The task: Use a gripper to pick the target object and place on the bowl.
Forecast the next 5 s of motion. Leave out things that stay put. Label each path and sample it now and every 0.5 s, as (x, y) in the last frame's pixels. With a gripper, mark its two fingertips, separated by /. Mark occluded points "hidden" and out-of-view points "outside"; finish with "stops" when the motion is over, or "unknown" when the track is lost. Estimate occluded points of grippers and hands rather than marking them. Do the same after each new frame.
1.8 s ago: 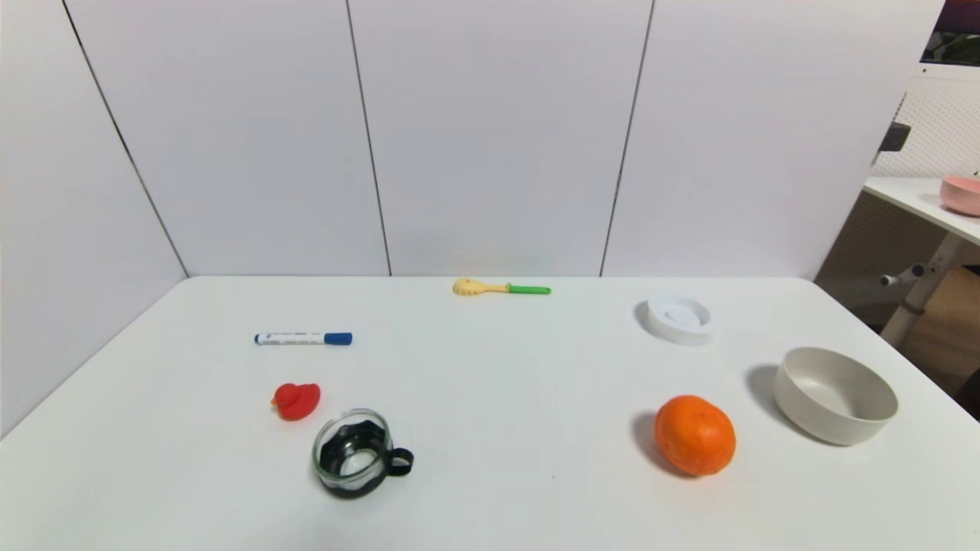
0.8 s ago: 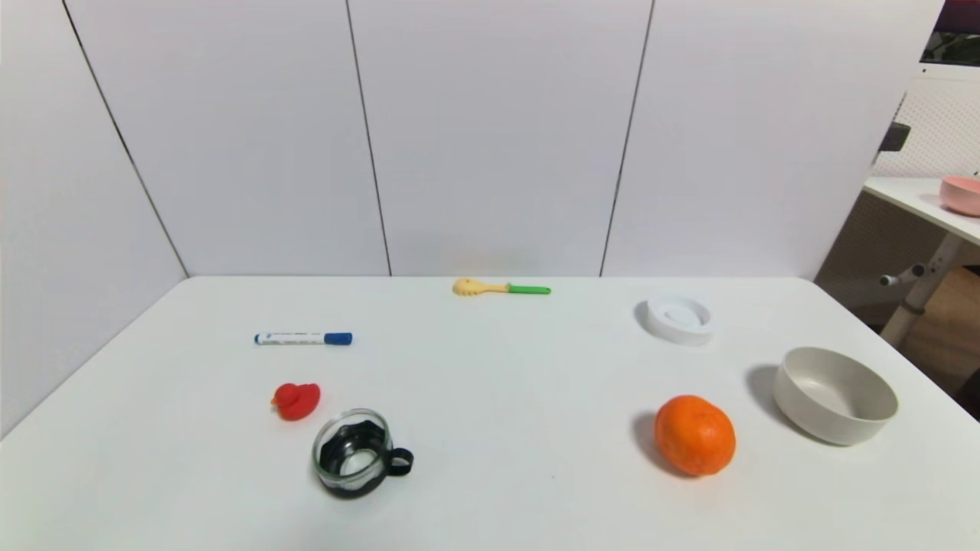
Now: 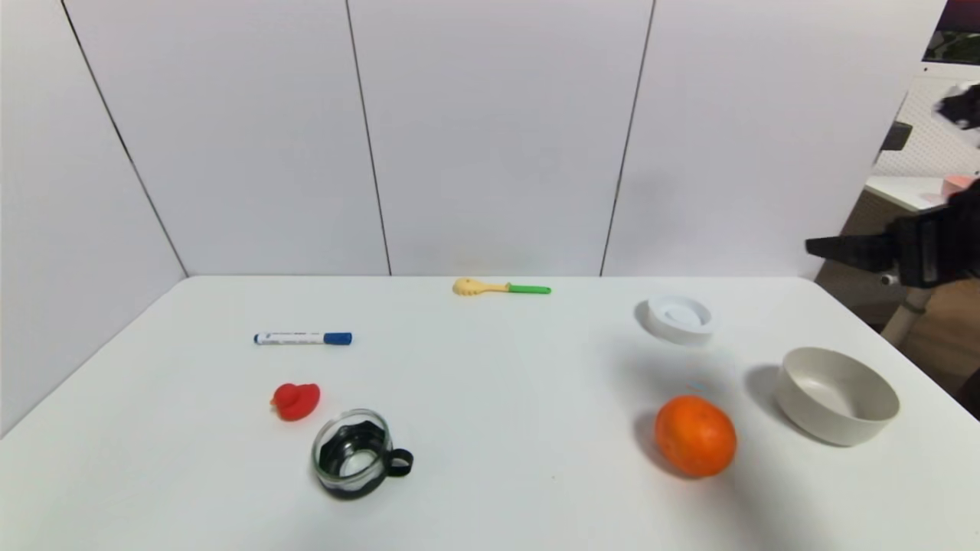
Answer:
white round lid: (678, 320) (678, 320) (678, 320) (678, 320) (678, 320) (678, 320) (679, 320) (680, 324) (680, 325) (680, 309) (731, 297)
robot's right gripper: (820, 244)/(911, 219) (712, 292)/(773, 266) (668, 337)/(711, 305) (644, 347)/(685, 316) (640, 343)/(680, 315) (637, 347)/(676, 319) (638, 350)/(677, 323) (649, 342)/(667, 330) (658, 336)/(661, 334) (660, 315)/(662, 313) (682, 283)/(685, 281)

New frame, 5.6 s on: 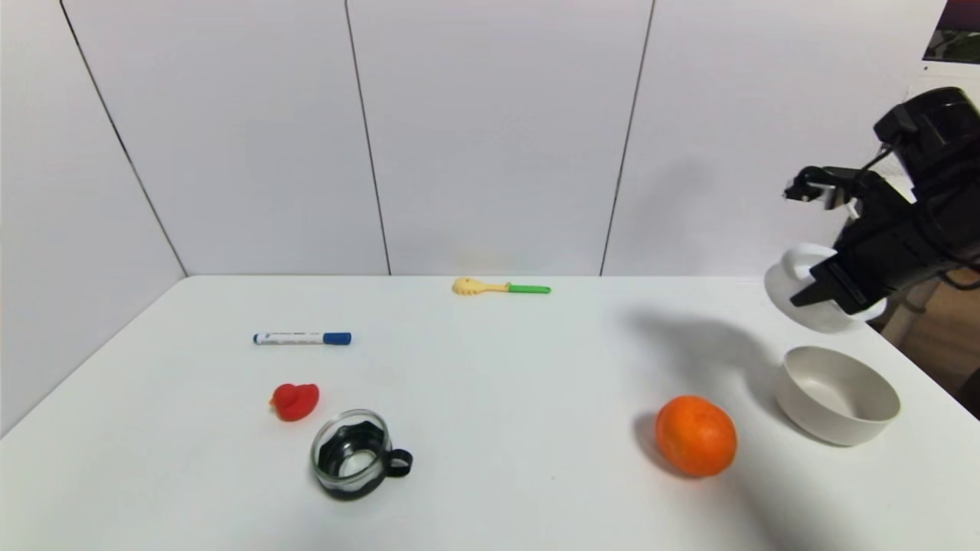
white round lid: (824, 288) (843, 318) (862, 347) (852, 358) (845, 367) (844, 374) stops
robot's right gripper: (796, 295)/(799, 293) (848, 335)/(852, 333) (841, 355)/(844, 353) (828, 367)/(831, 365) (828, 376)/(831, 374) (830, 382)/(833, 379) (822, 389)/(842, 370) (828, 373)/(863, 340) (884, 359)/(946, 311) outside outside

